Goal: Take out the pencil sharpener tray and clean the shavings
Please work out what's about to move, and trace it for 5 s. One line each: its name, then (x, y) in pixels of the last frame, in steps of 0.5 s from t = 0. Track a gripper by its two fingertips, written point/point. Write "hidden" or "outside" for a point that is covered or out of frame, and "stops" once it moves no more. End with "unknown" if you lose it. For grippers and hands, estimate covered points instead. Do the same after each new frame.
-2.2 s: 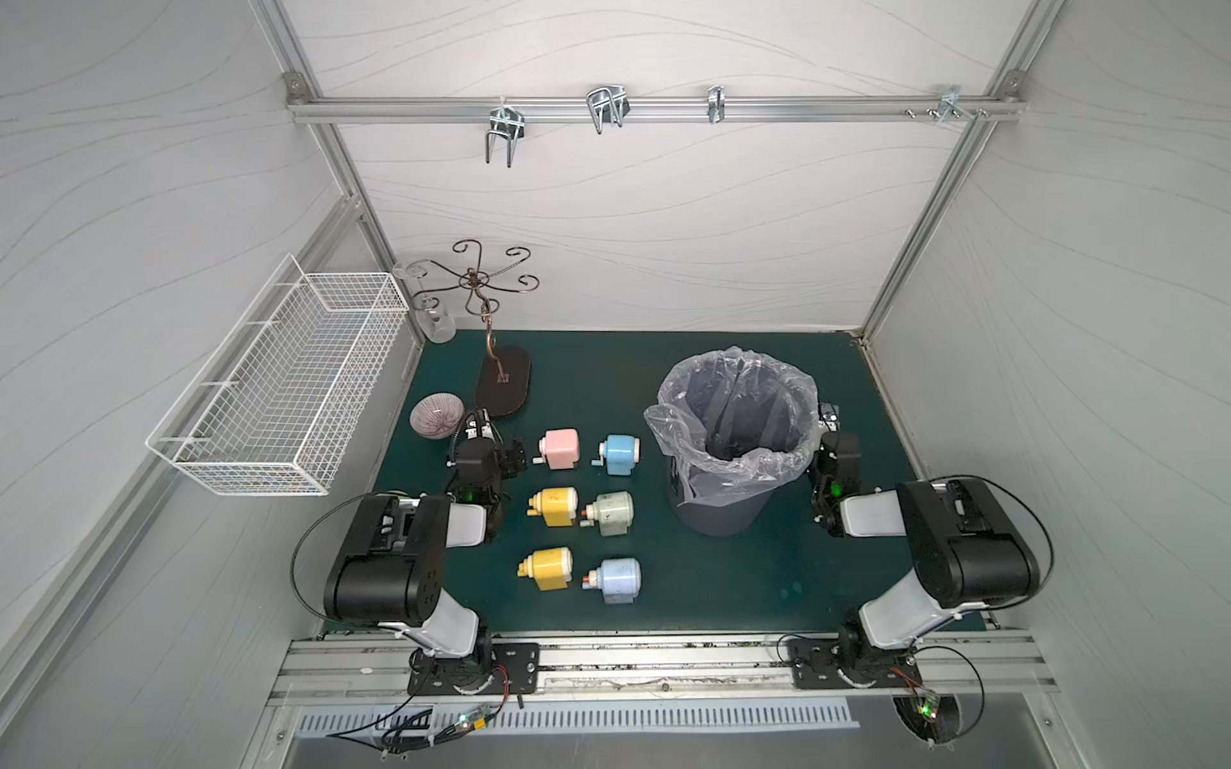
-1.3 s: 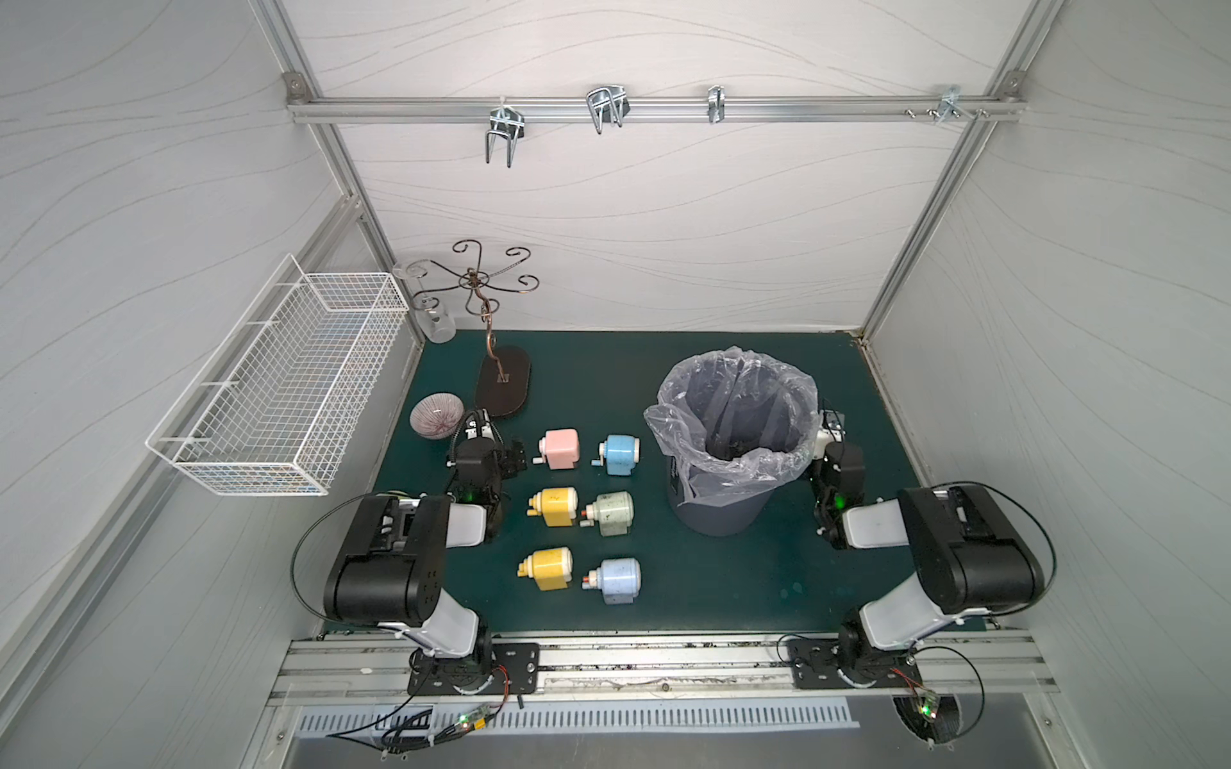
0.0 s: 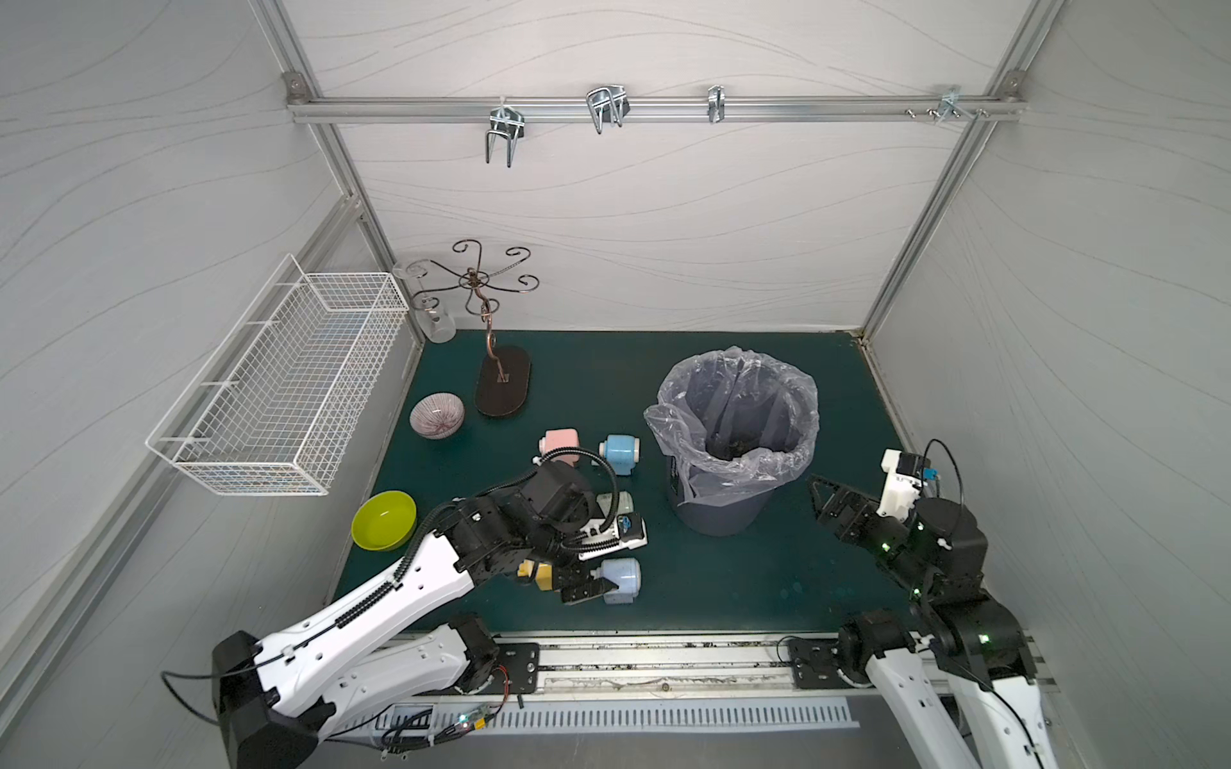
pale blue pencil sharpener: (615, 581) (615, 581) (615, 581) (615, 581) (617, 582) (620, 585) (620, 570) (620, 551) (628, 557) (634, 556) (638, 561)
right gripper: (814, 511)/(814, 477) (814, 522)/(812, 486) (818, 525)/(816, 488) (823, 528)/(823, 490) (824, 530)/(823, 490) (823, 531)/(821, 490) (782, 528)/(787, 481) (726, 532)/(739, 479) (681, 584)/(689, 521) (683, 608)/(690, 537) (667, 611)/(673, 544)

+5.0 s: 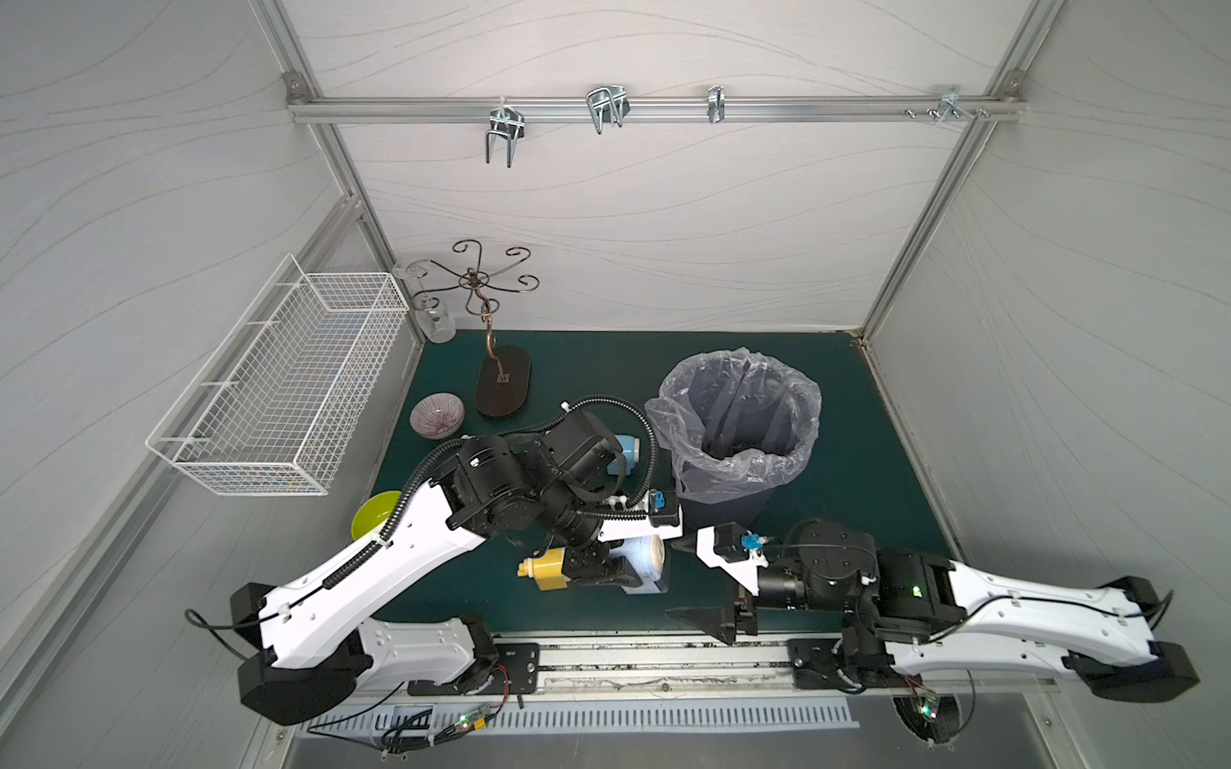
pale blue pencil sharpener: (639, 561) (635, 569) (634, 570) (632, 572) (631, 573) (631, 573) (632, 573) (630, 574) (623, 576) (614, 579) (609, 583)
clear shavings tray of blue sharpener: (652, 561) (648, 569) (647, 570) (646, 572) (644, 573) (644, 573) (647, 573) (656, 574) (668, 574) (679, 554) (692, 463)
left gripper: (640, 540)/(639, 583) (639, 548)/(637, 590) (637, 549)/(635, 591) (636, 550)/(634, 593) (635, 552)/(633, 594) (635, 552)/(633, 595) (636, 552)/(635, 596) (633, 553)/(633, 597) (627, 554)/(627, 599) (618, 558)/(616, 602) (613, 562)/(611, 604)
right gripper: (665, 611)/(671, 544) (664, 600)/(667, 548) (659, 597)/(664, 550) (655, 596)/(661, 552) (652, 596)/(660, 554) (652, 596)/(660, 554) (654, 597)/(661, 554) (667, 598)/(672, 553) (684, 598)/(689, 552) (692, 578)/(700, 534) (698, 489)/(709, 449)

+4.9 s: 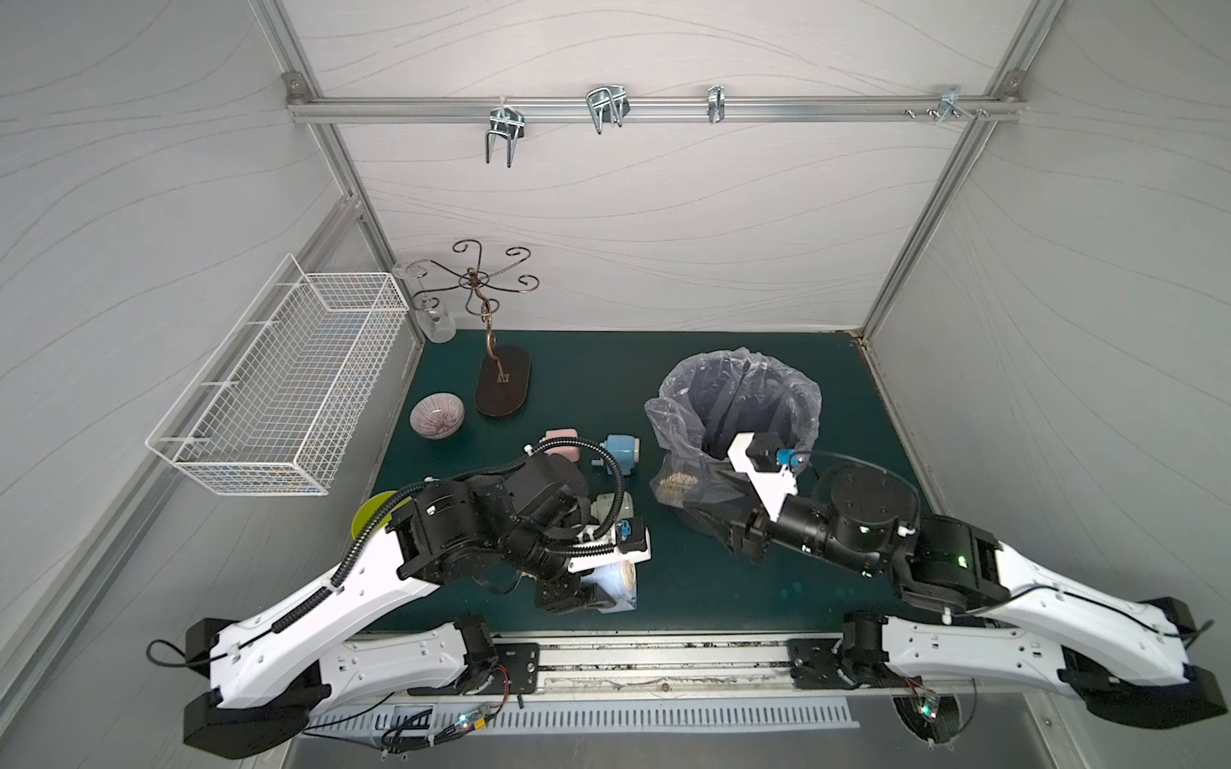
clear shavings tray of blue sharpener: (679, 481) (734, 409) (743, 404) (751, 403) (747, 405) (748, 386) (825, 377) (842, 469) (809, 482) (792, 503) (787, 499)
right gripper: (685, 508)/(700, 465) (739, 431)/(740, 398) (751, 423)/(756, 390) (759, 425)/(770, 385) (753, 430)/(767, 387) (760, 409)/(771, 371) (841, 398)/(842, 375) (831, 486)/(848, 459) (799, 501)/(815, 476) (785, 518)/(799, 496) (777, 514)/(791, 489)

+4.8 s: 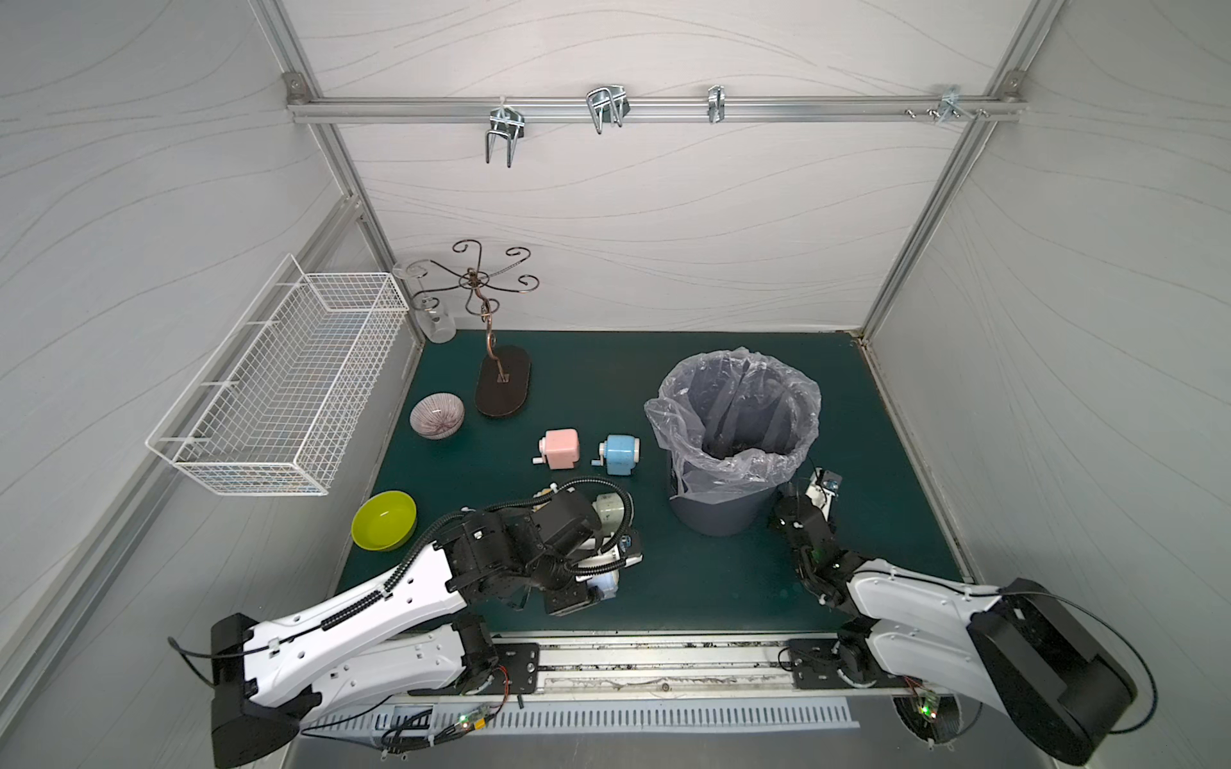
left gripper: (598, 559)/(592, 602) (608, 558)/(606, 598) (617, 550)/(619, 590) (621, 546)/(623, 589) (621, 545)/(623, 591) (623, 544)/(621, 589) (615, 512)/(609, 551) (615, 488)/(612, 527) (621, 486)/(619, 525) stops
right gripper: (775, 515)/(791, 490) (779, 511)/(791, 486) (806, 515)/(821, 484) (814, 524)/(828, 489) (817, 527)/(830, 493) stops

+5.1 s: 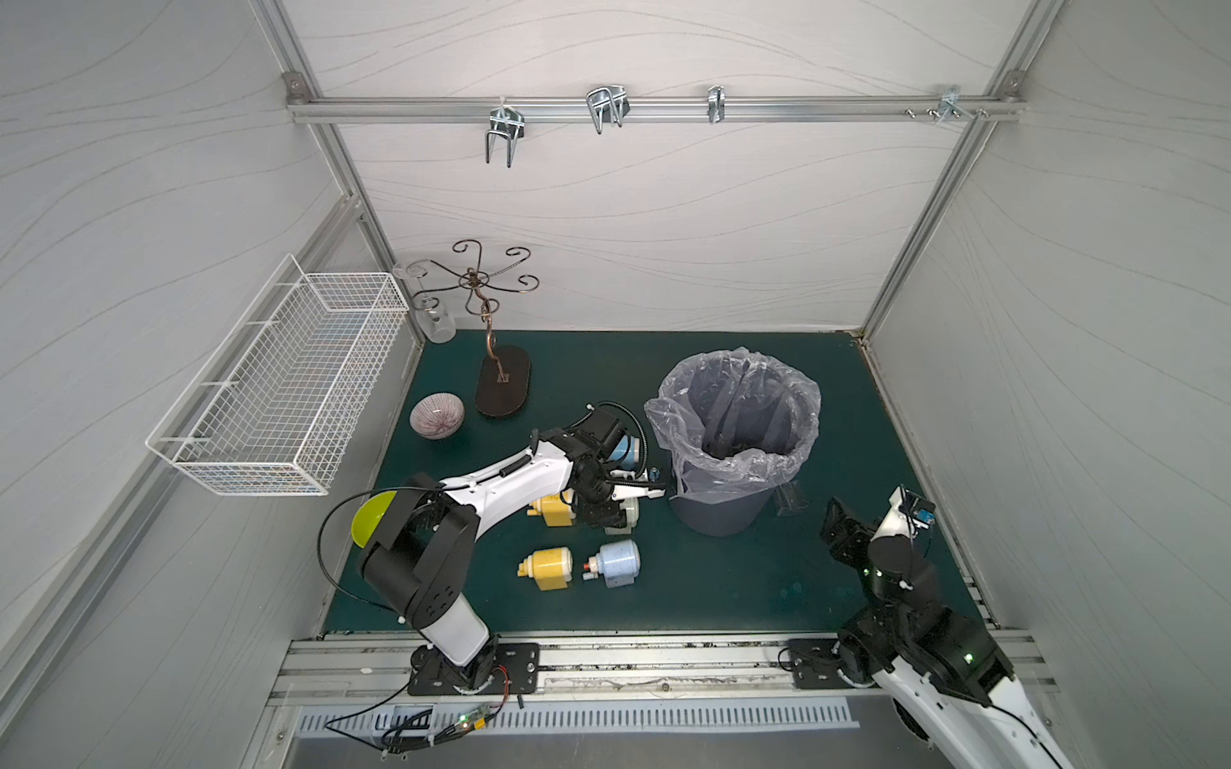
pale green pencil sharpener: (615, 511) (614, 508) (606, 506) (604, 510) (602, 521) (603, 528) (604, 534) (604, 537) (605, 539) stops
clear shavings tray of green sharpener: hidden hidden hidden hidden hidden hidden (619, 534) (619, 537) (621, 539) (628, 541) (646, 543)
left gripper: (623, 492)/(621, 525) (620, 489)/(618, 521) (612, 487)/(606, 521) (613, 489)/(610, 528) (612, 500)/(608, 541) (610, 507)/(608, 549) (612, 512)/(610, 555) (612, 516)/(610, 558) (613, 518)/(611, 560) stops
right gripper: (821, 534)/(835, 498) (828, 531)/(840, 493) (828, 510)/(837, 463) (724, 477)/(752, 440) (654, 585)/(664, 518) (633, 572)/(644, 510) (627, 565)/(636, 514) (625, 563)/(634, 518) (627, 564)/(634, 522) (634, 565)/(642, 523) (652, 564)/(660, 523)

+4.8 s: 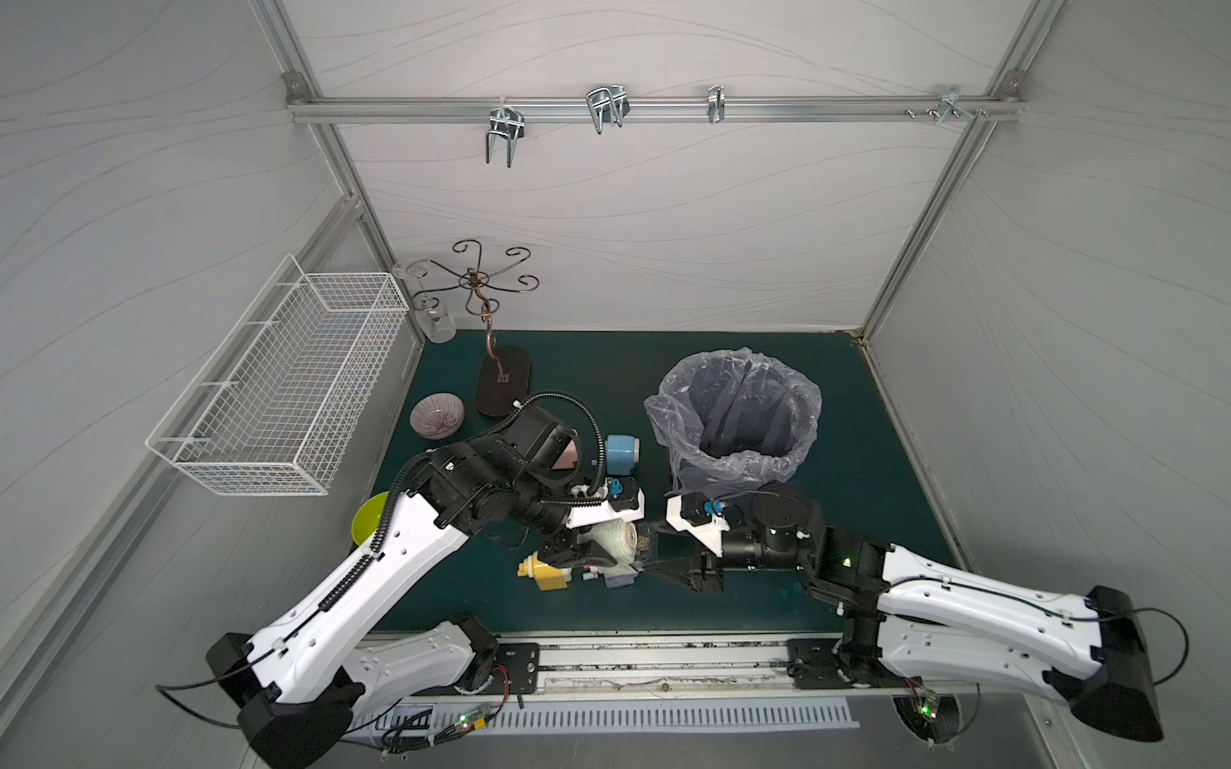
pale green pencil sharpener: (608, 544) (596, 558) (589, 561) (587, 562) (587, 563) (588, 561) (589, 561) (590, 553) (595, 533) (600, 513) (602, 504)
clear shavings tray of green sharpener: (637, 542) (664, 544) (685, 499) (721, 443) (742, 402) (750, 396) (746, 391) (757, 392) (812, 415) (867, 438) (855, 480)
left gripper: (615, 523)/(614, 563) (604, 536)/(598, 575) (597, 540)/(593, 578) (595, 541)/(590, 580) (594, 542)/(589, 581) (594, 542)/(589, 581) (594, 540)/(589, 579) (596, 532)/(590, 570) (601, 512)/(595, 547) (606, 492)/(600, 525) (611, 485)/(607, 518)
right gripper: (642, 565)/(650, 523) (671, 561)/(681, 523) (693, 523)/(708, 483) (730, 464)/(739, 429) (753, 421)/(758, 387) (757, 419)/(772, 379) (756, 414)/(770, 373) (764, 417)/(775, 378) (809, 445)/(820, 410) (854, 473)/(864, 442) (838, 504)/(855, 478)

